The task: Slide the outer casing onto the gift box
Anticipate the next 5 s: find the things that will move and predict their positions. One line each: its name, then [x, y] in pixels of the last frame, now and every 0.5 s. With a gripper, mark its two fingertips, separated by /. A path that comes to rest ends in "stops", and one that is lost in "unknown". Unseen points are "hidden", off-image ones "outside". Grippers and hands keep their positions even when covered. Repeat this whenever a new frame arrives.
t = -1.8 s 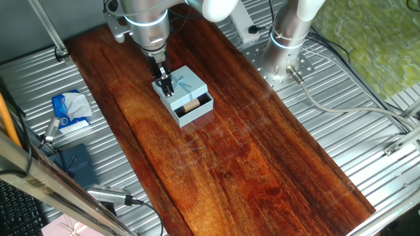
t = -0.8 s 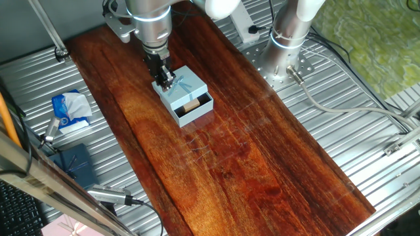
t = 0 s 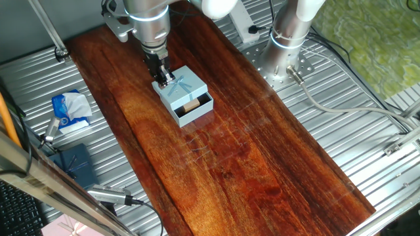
gripper: [162, 87]/[162, 87] [163, 77]/[163, 77] [163, 63]/[163, 63] [160, 64]/[160, 64] stops

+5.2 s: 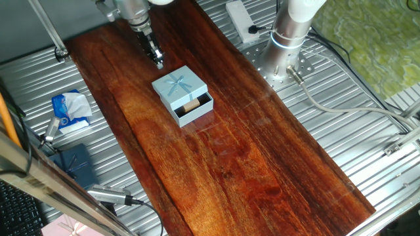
gripper: [160, 67]/[160, 67] [163, 69]/[163, 69] [165, 73]/[165, 73] stops

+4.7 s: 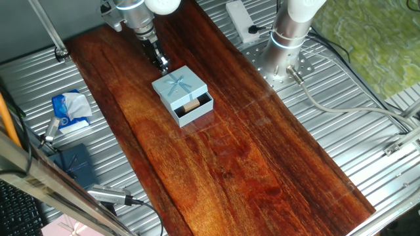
light blue gift box lid with bow: [180, 87] [180, 87] [180, 87] [180, 87] [181, 88] [182, 90] [183, 91] [185, 93] stops
gripper: [164, 75]/[164, 75] [164, 75]/[164, 75] [166, 75]/[166, 75] [168, 75]/[168, 75] [171, 77]/[171, 77] [171, 78]/[171, 78] [173, 80]/[173, 80] [175, 82]/[175, 82] [176, 82]/[176, 82] [177, 81]/[177, 81] [174, 77]/[174, 77]

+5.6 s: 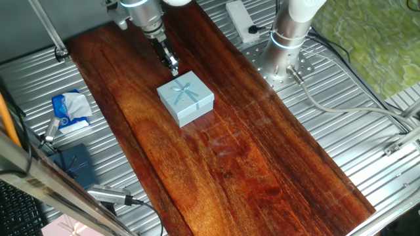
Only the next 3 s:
gripper: [175, 74]/[175, 74] [178, 82]/[178, 82] [184, 92]/[184, 92] [188, 98]/[188, 98] [188, 101]/[188, 101] stops

